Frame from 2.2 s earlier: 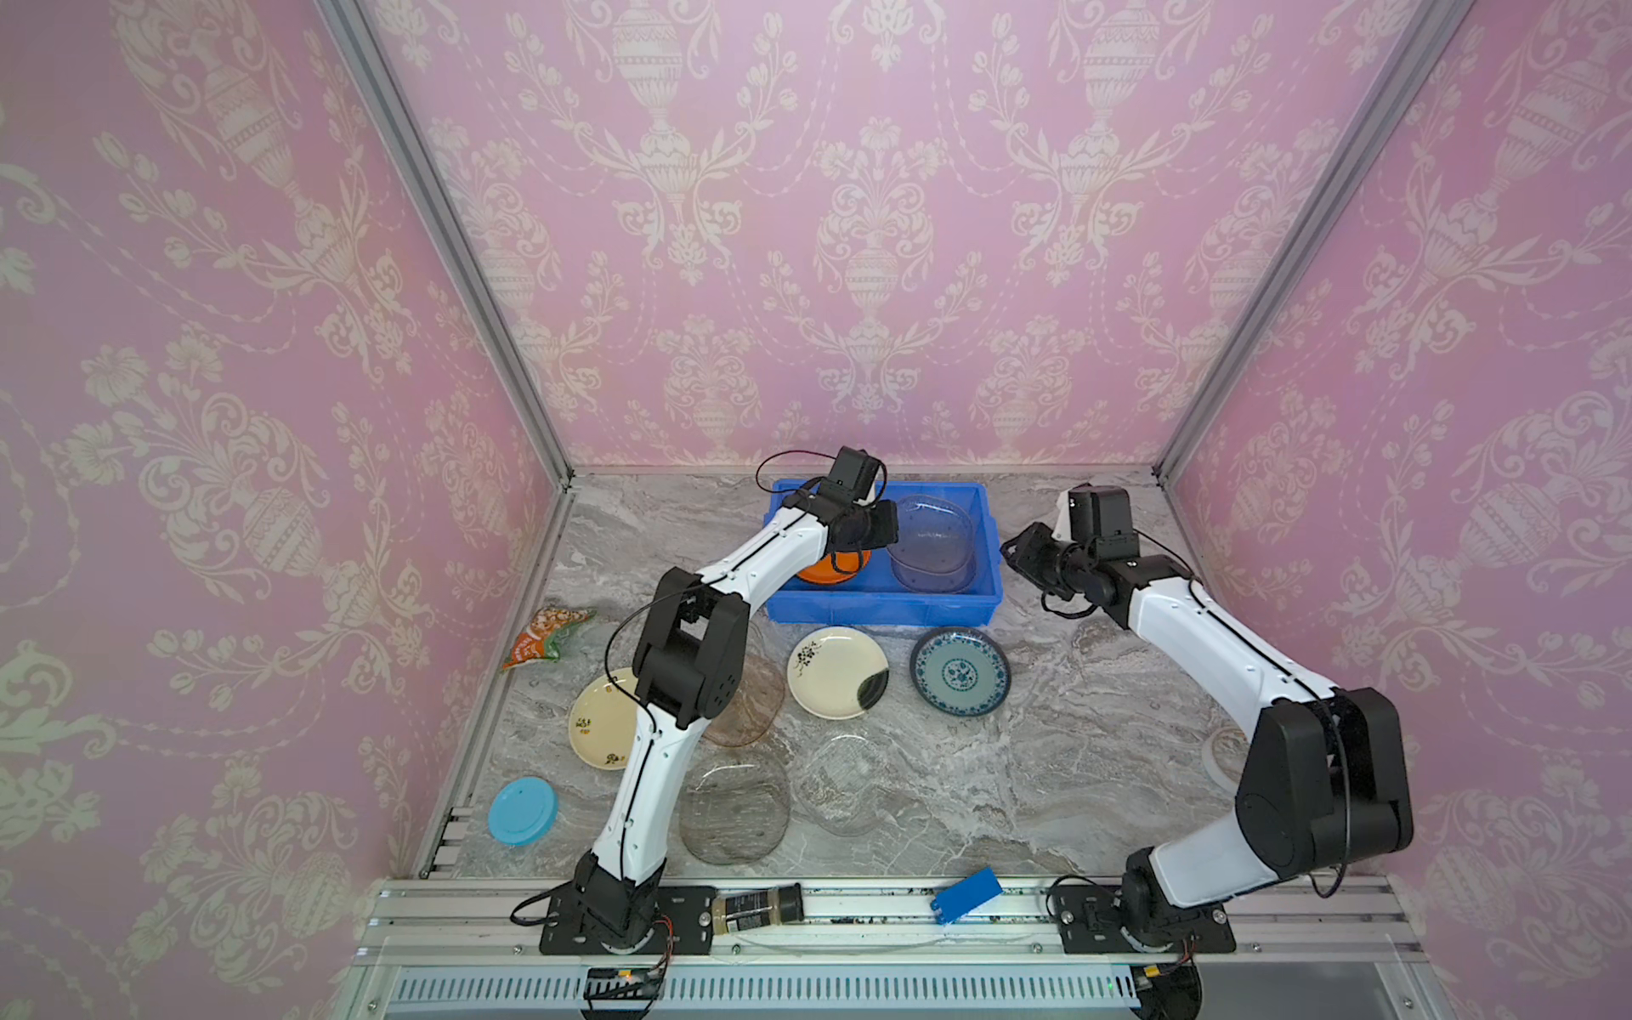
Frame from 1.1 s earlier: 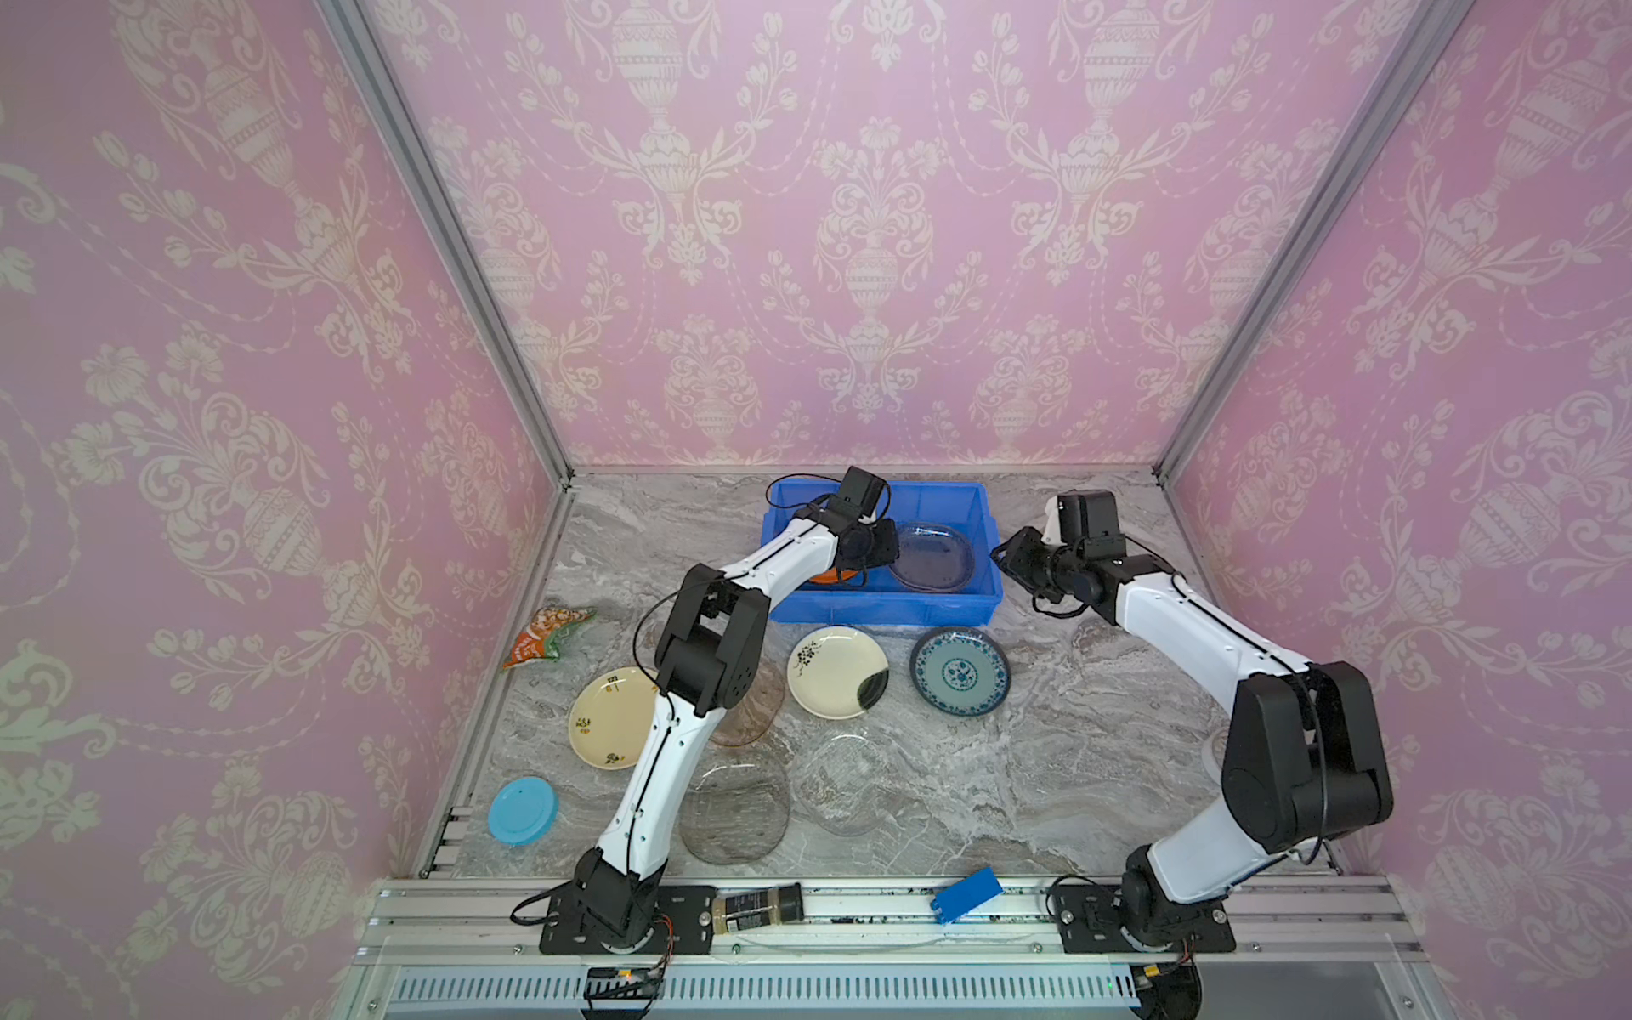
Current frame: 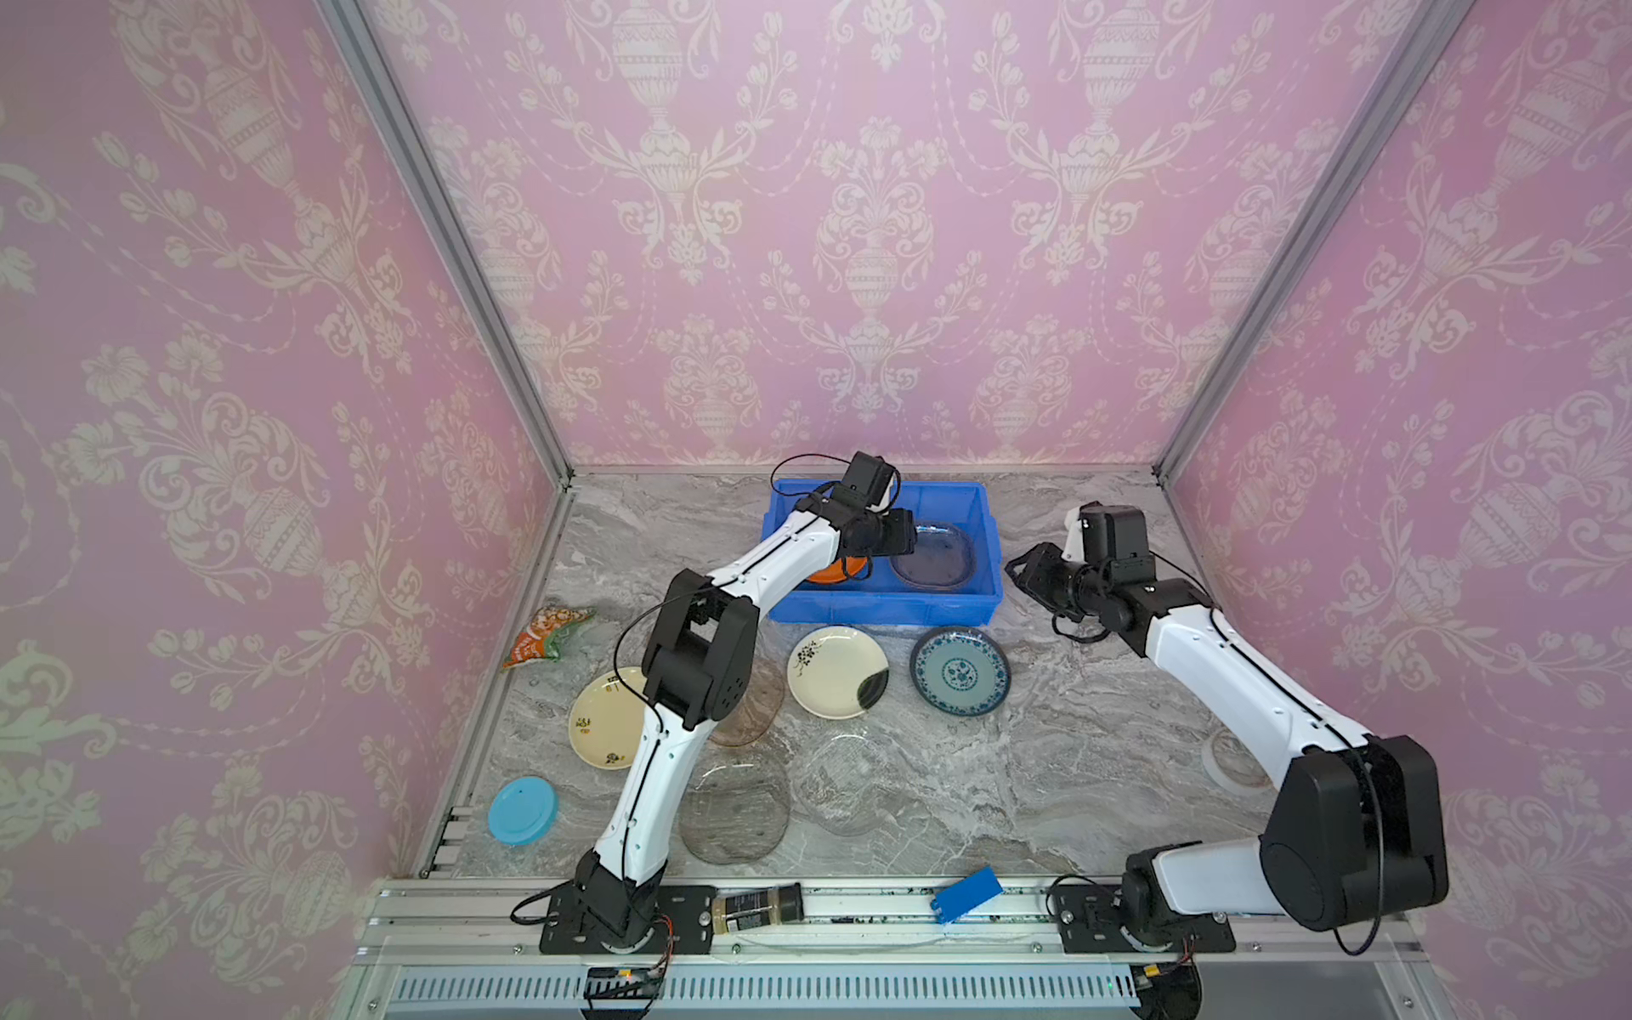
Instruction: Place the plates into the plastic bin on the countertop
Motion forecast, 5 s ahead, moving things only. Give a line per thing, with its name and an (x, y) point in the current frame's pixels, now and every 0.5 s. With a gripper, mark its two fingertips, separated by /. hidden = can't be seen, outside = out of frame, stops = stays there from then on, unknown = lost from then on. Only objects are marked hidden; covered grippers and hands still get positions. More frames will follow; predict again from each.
blue patterned plate: (959, 671) (959, 671) (959, 671) (959, 671) (959, 671) (959, 671) (967, 675) (983, 646) (954, 563) (870, 537) (836, 545)
robot's left gripper: (883, 541)/(914, 538) (891, 537)/(919, 535) (901, 553)/(927, 552) (904, 549)/(931, 547) (909, 513)/(937, 512) (880, 586)/(906, 586) (878, 577)/(904, 577) (854, 563)/(880, 562) (821, 534)/(846, 531) (822, 542)/(846, 538) (816, 546)/(841, 542)
robot's right gripper: (1008, 566)/(1025, 579) (1016, 639)/(1032, 651) (1011, 661)/(1025, 673) (1006, 666)/(1020, 678) (1001, 680)/(1015, 690) (996, 683)/(1004, 691) (999, 690)/(1000, 691) (1046, 664)/(1048, 665) (996, 554)/(998, 555) (904, 538)/(906, 539) (870, 549)/(871, 550)

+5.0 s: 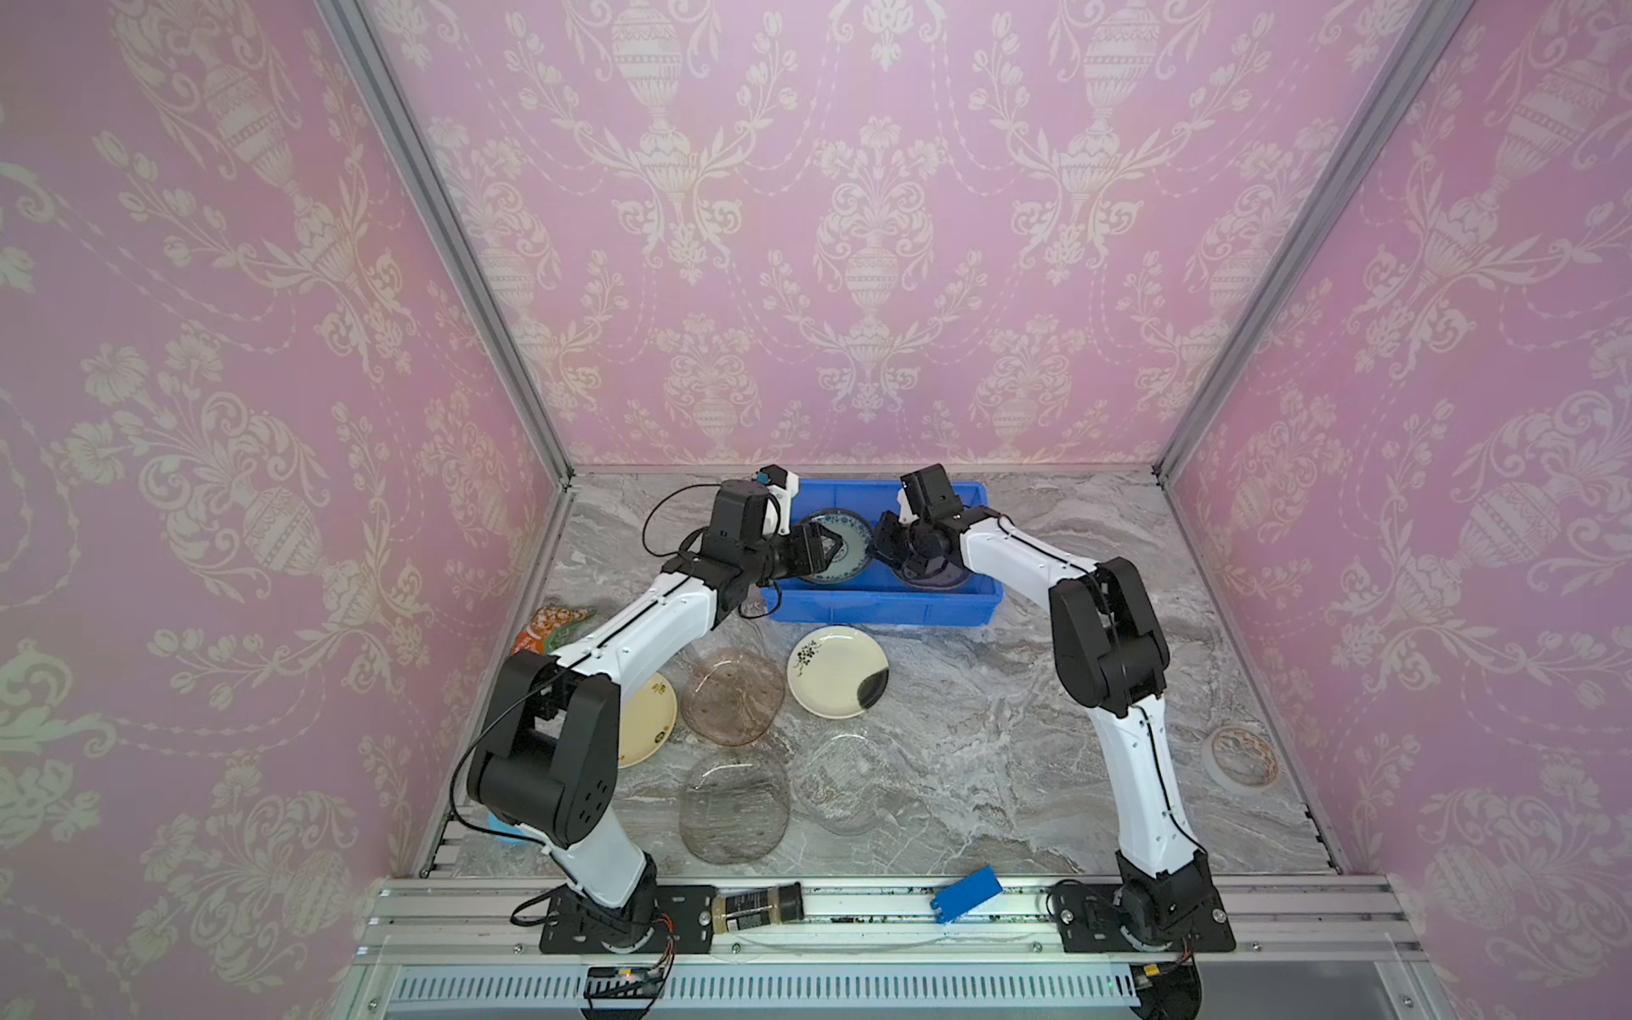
robot's left gripper: (815, 546)/(840, 542) (815, 548)/(840, 544) (815, 550)/(840, 545) (795, 567)/(822, 559) (754, 601)/(781, 591) (632, 652)/(651, 623) (589, 698)/(601, 660) (587, 708)/(603, 670) (565, 696)/(587, 661) (572, 682)/(590, 647) (570, 667)/(588, 633)
robot's right gripper: (869, 550)/(870, 550) (861, 550)/(871, 556) (869, 527)/(880, 532) (858, 549)/(874, 553) (879, 636)/(893, 636) (869, 656)/(882, 656) (857, 654)/(869, 655) (863, 629)/(873, 631) (868, 621)/(877, 624) (747, 607)/(757, 605) (677, 670)/(686, 667)

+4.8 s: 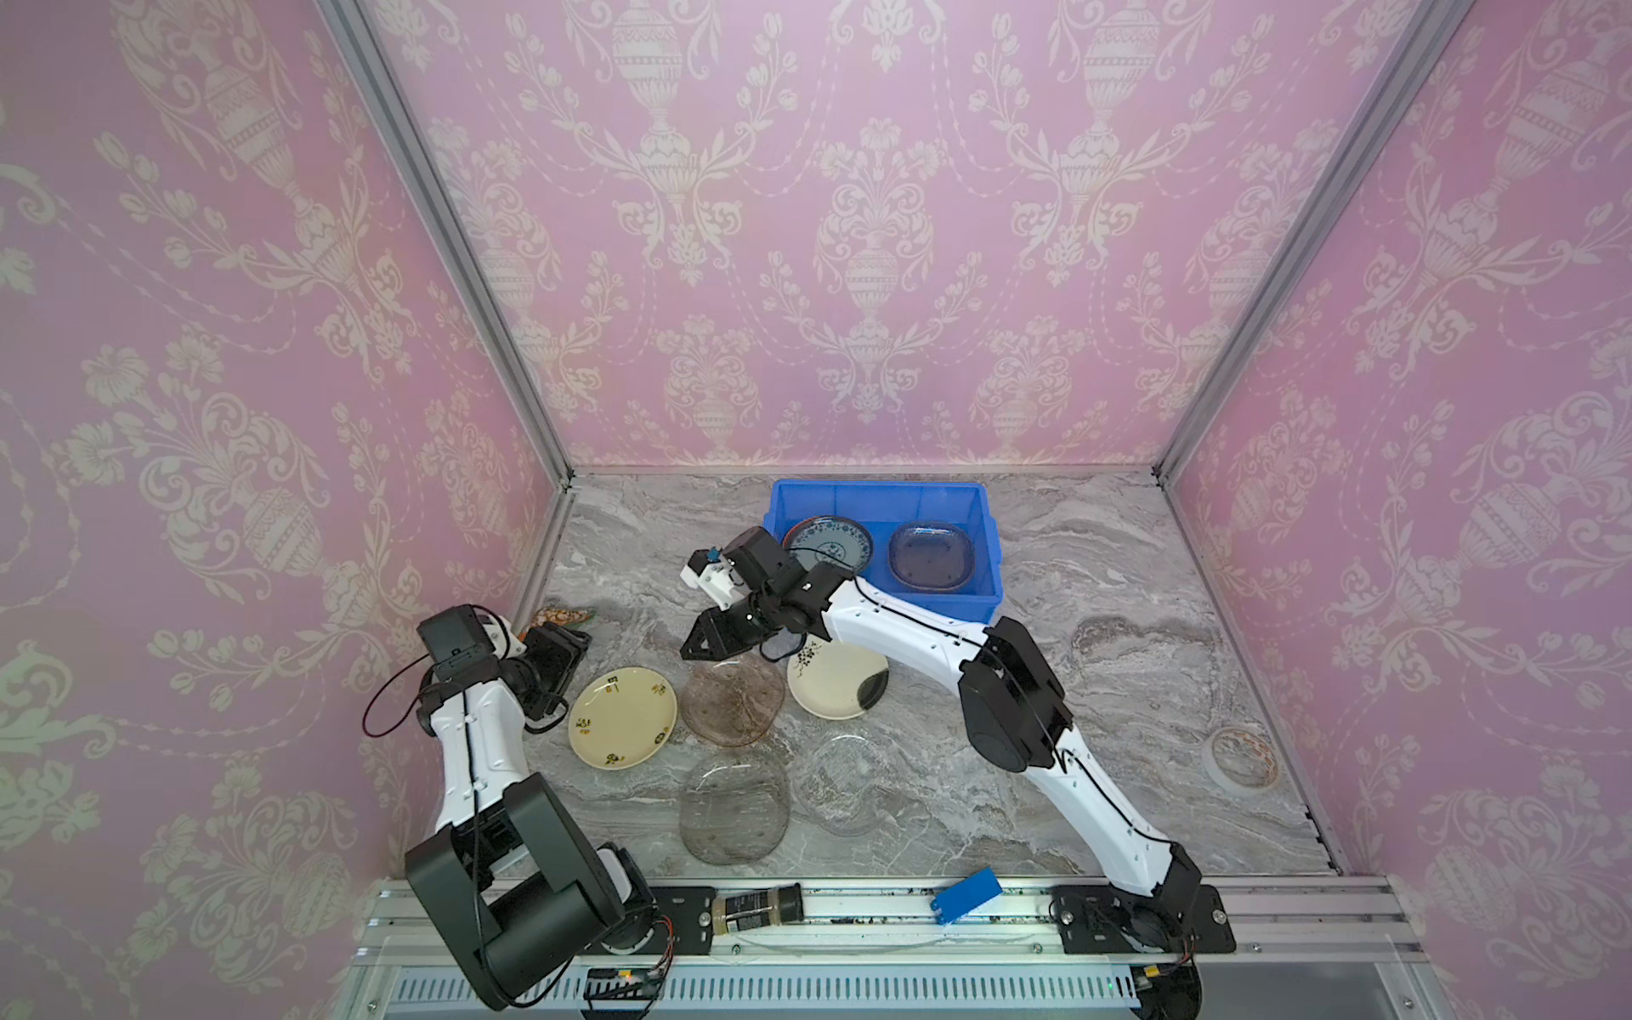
yellow floral plate: (622, 717) (622, 717) (622, 717) (622, 717) (622, 717) (622, 717) (622, 717) (629, 707) (628, 706) (619, 692) (677, 597)
robot's left gripper: (570, 672)/(589, 637) (572, 670)/(590, 636) (572, 670)/(590, 636) (572, 671)/(591, 636) (574, 672)/(592, 637) (577, 673)/(596, 638) (579, 676)/(597, 640) (581, 674)/(600, 638) (583, 672)/(603, 637) (577, 650)/(597, 615) (619, 564)/(651, 536)
robot's right gripper: (685, 650)/(694, 647) (672, 669)/(682, 666) (660, 664)/(671, 661) (658, 669)/(667, 666) (656, 685)/(666, 683) (660, 687)/(665, 687) (661, 688)/(662, 688) (668, 680)/(669, 680) (666, 680)/(667, 680) (659, 670)/(660, 670) (705, 570)/(707, 570)

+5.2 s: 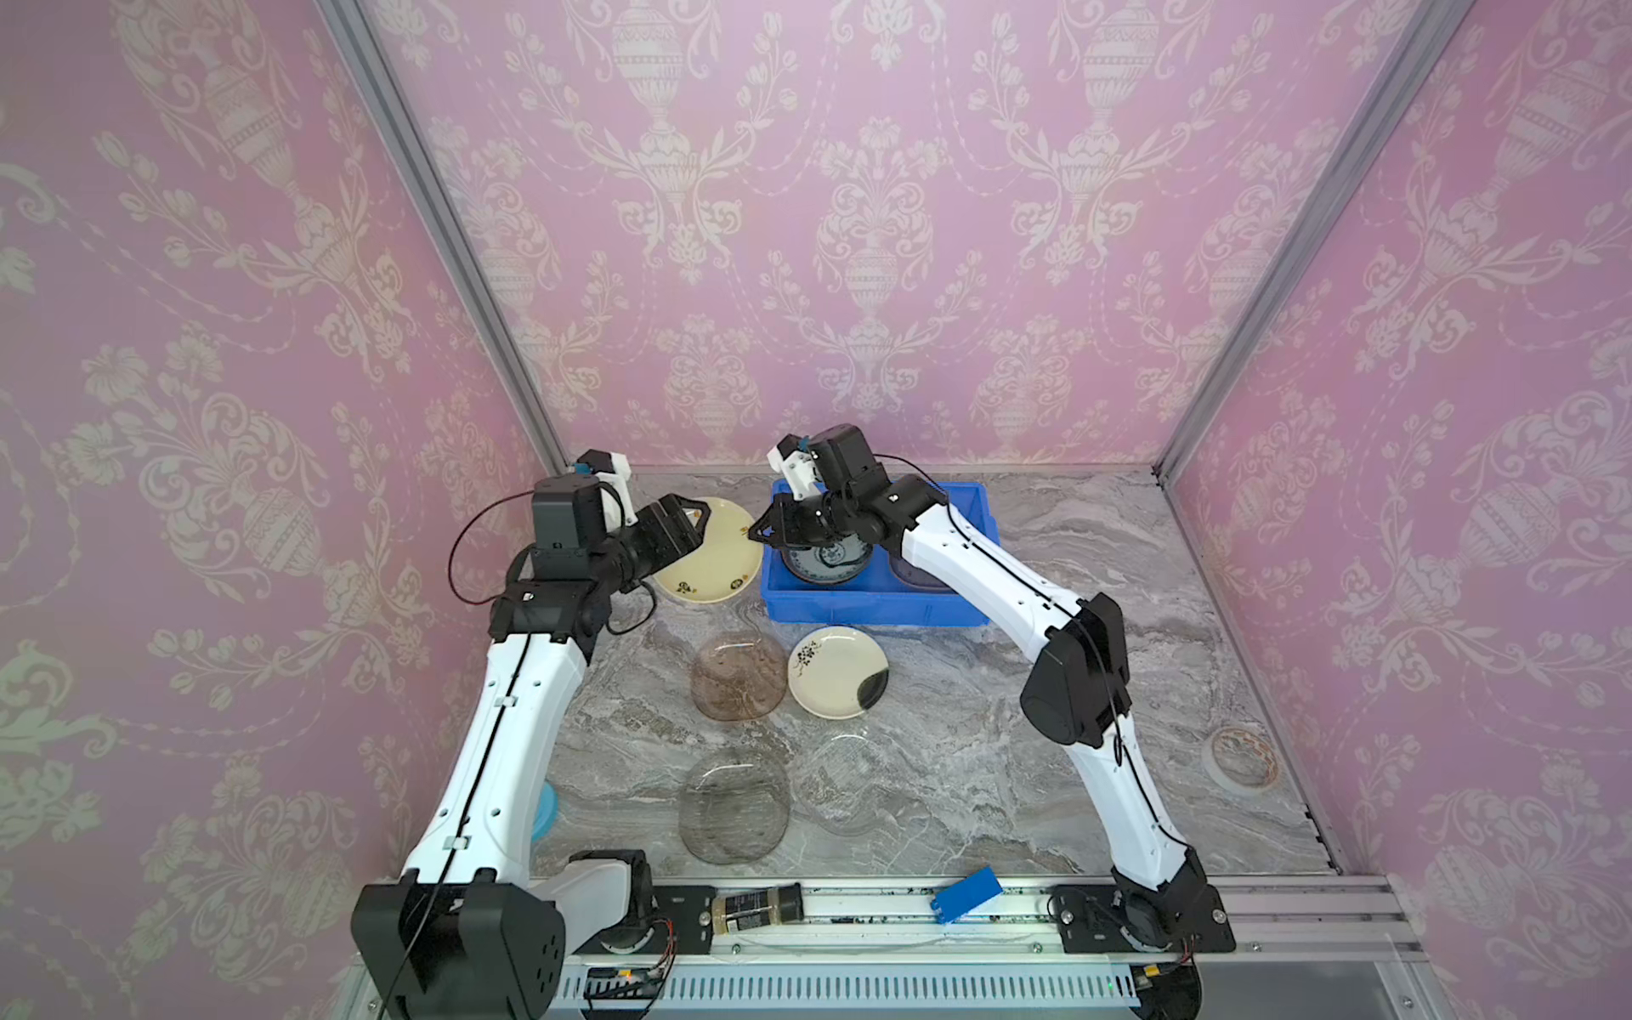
yellow floral plate: (706, 551) (811, 507) (820, 524) (820, 537) stops
robot's left gripper: (671, 532)/(707, 510) (791, 522)/(829, 511) (794, 536)/(830, 525) (793, 547)/(829, 537) (794, 551)/(829, 541) (794, 555)/(830, 544) (798, 572)/(834, 561) (796, 617)/(833, 612) (789, 676)/(827, 675) (793, 689)/(830, 687) (799, 685)/(835, 683)
robot's right gripper: (751, 533)/(753, 533) (853, 500)/(855, 501) (858, 523)/(859, 524) (860, 538)/(861, 539) (859, 541)/(860, 541) (855, 537)/(869, 543) (878, 533)/(896, 538) (878, 672)/(892, 670) (903, 745)/(919, 745) (894, 757)/(908, 758) (889, 762)/(892, 762)

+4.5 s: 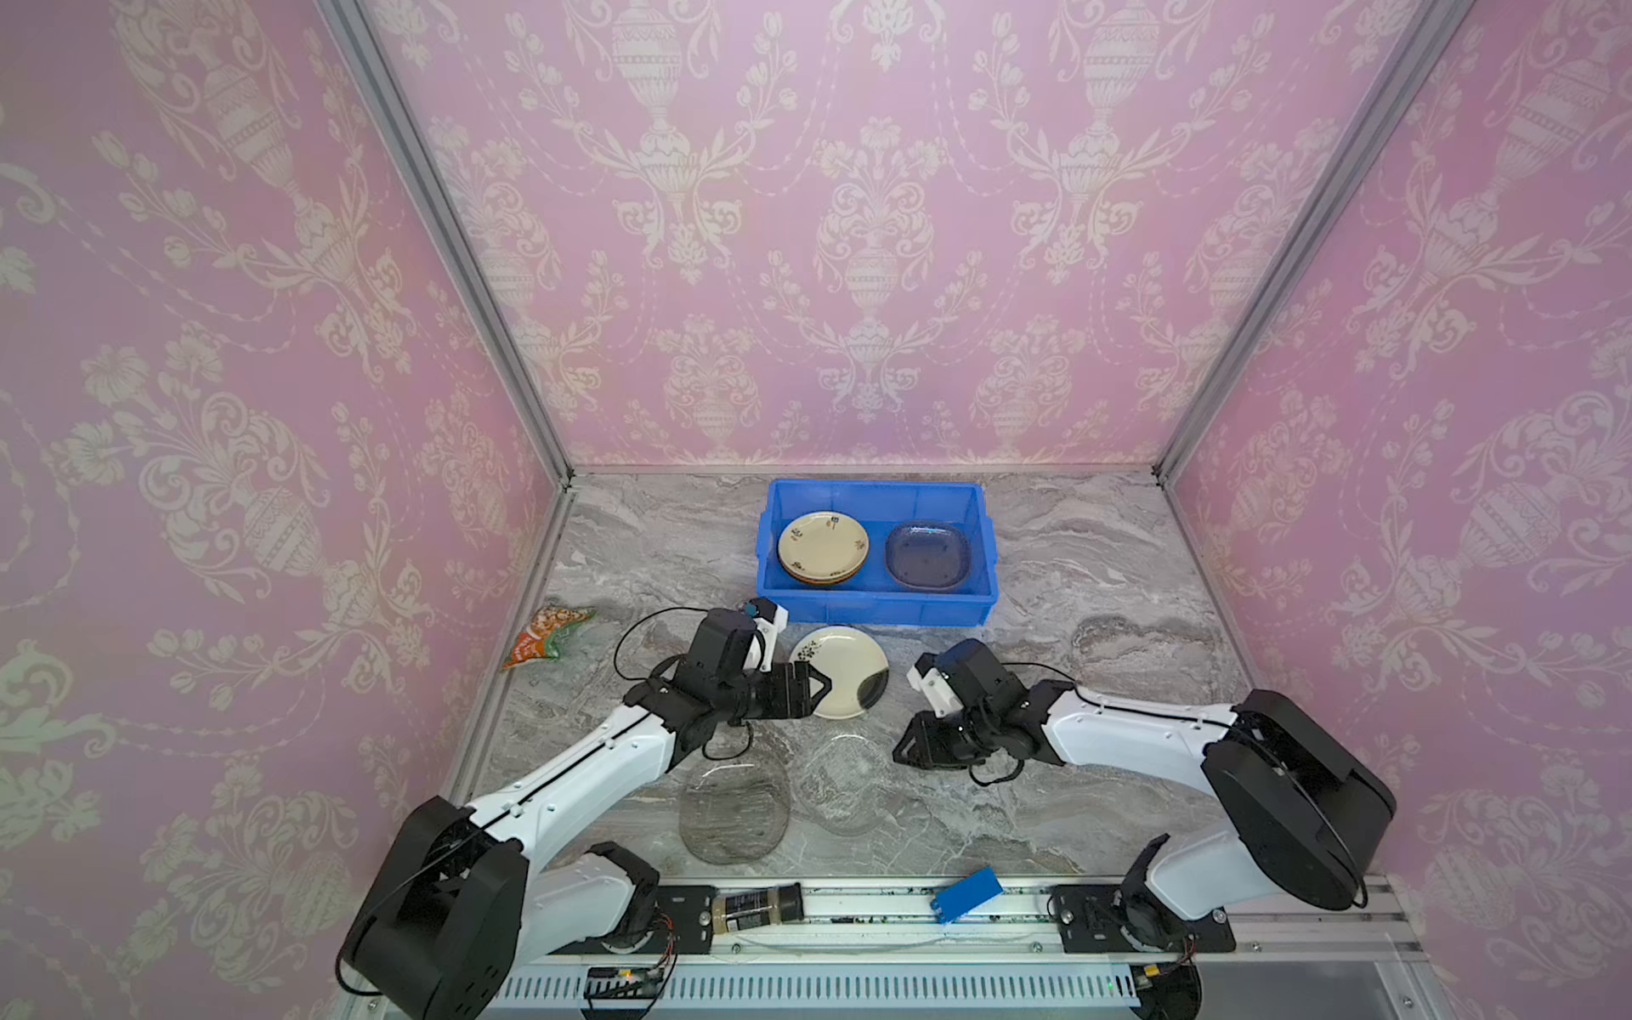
clear ribbed plate: (844, 783) (844, 779) (856, 763) (863, 728) (869, 691) (884, 636) (909, 552) (918, 541) (929, 545) stops
robot's left gripper: (793, 689)/(830, 687) (799, 685)/(835, 683) (805, 672)/(841, 670) (818, 676)/(846, 674) (829, 671)/(837, 671) (845, 621)/(847, 621) (861, 531)/(863, 530) (871, 540)/(873, 539) (880, 540)/(886, 538) (879, 534)/(899, 524) (881, 534)/(904, 525)
robot's right gripper: (894, 757)/(908, 758) (889, 762)/(892, 762) (906, 756)/(907, 756) (914, 710)/(914, 710) (914, 694)/(915, 694) (930, 651)/(949, 654) (1017, 589)/(1039, 599) (1015, 591)/(1037, 603) (1014, 591)/(1034, 603) stops

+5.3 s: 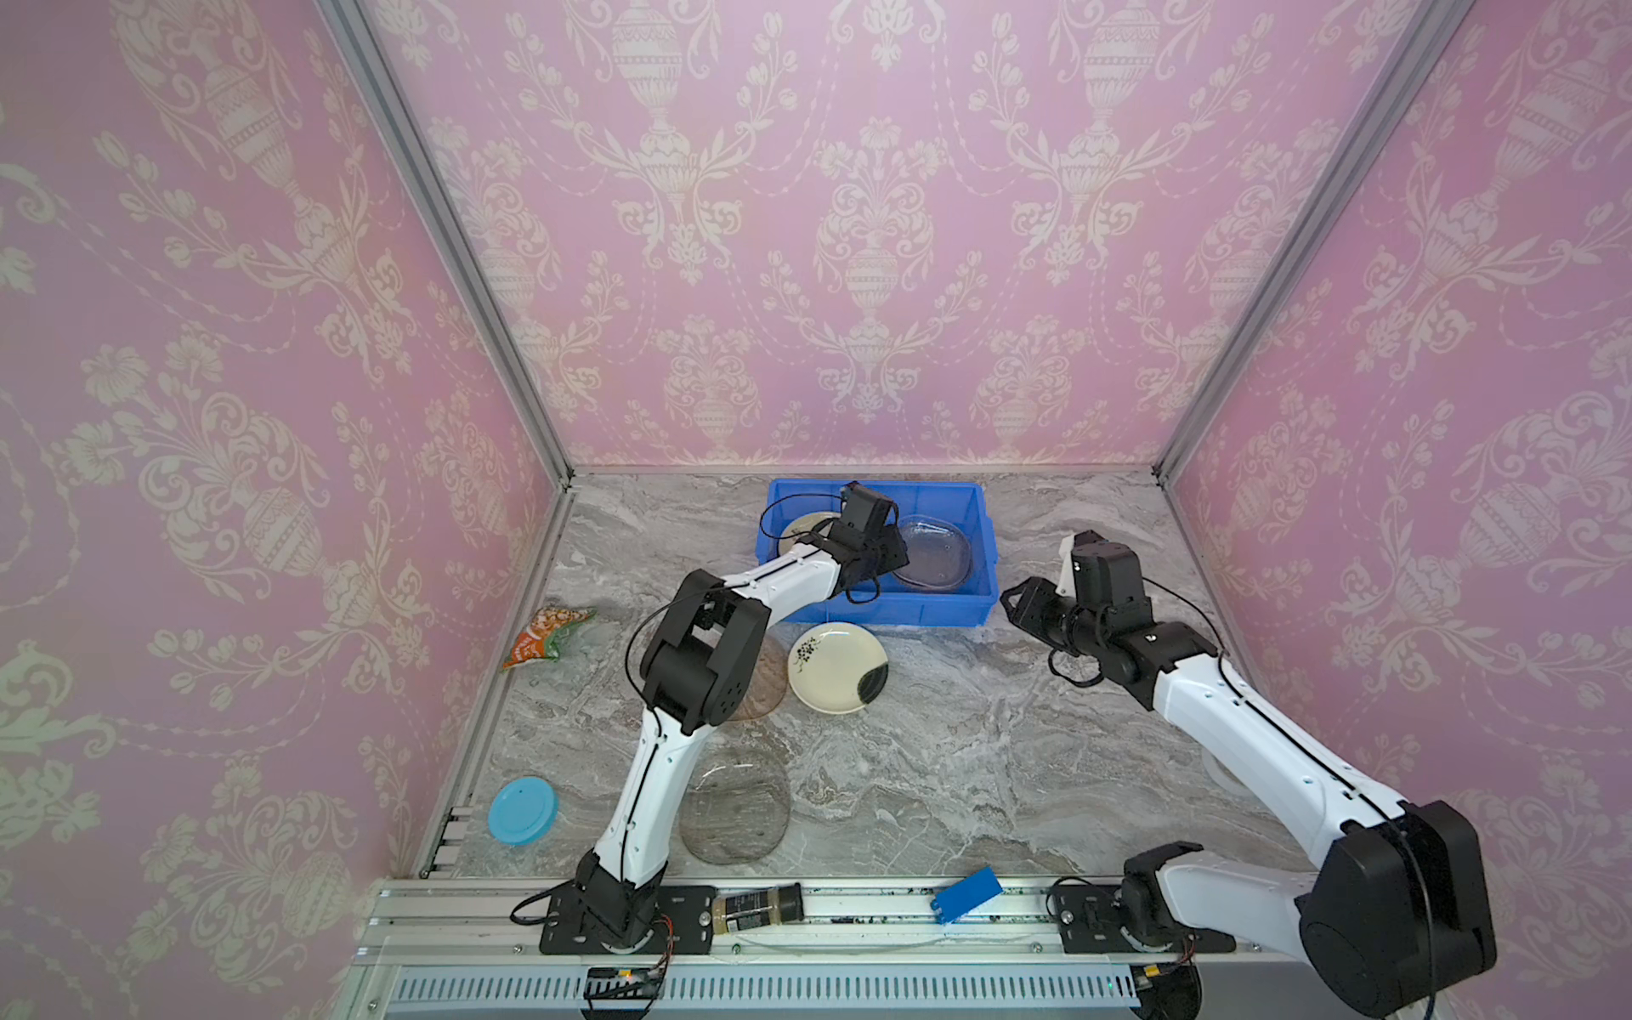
gray translucent plate: (734, 808) (734, 808) (734, 808) (734, 808) (734, 808) (736, 810) (753, 806) (822, 699) (832, 635) (836, 622) (855, 563)
robot's left gripper: (882, 555)/(905, 546) (887, 529)/(920, 521) (865, 552)/(900, 546) (775, 623)/(810, 616) (737, 670)/(769, 656) (731, 686)/(761, 670) (731, 687)/(762, 672) (748, 644)/(779, 634) (778, 616)/(801, 608) (796, 595)/(797, 595) (818, 549)/(820, 548)
robot's right gripper: (1004, 595)/(1024, 607) (1002, 591)/(1021, 603) (941, 631)/(956, 636) (833, 755)/(849, 753) (789, 785)/(805, 782) (772, 784)/(781, 782) (794, 780)/(795, 780) (870, 685)/(871, 685) (874, 617)/(875, 617) (878, 616)/(878, 616) (931, 562)/(955, 572)

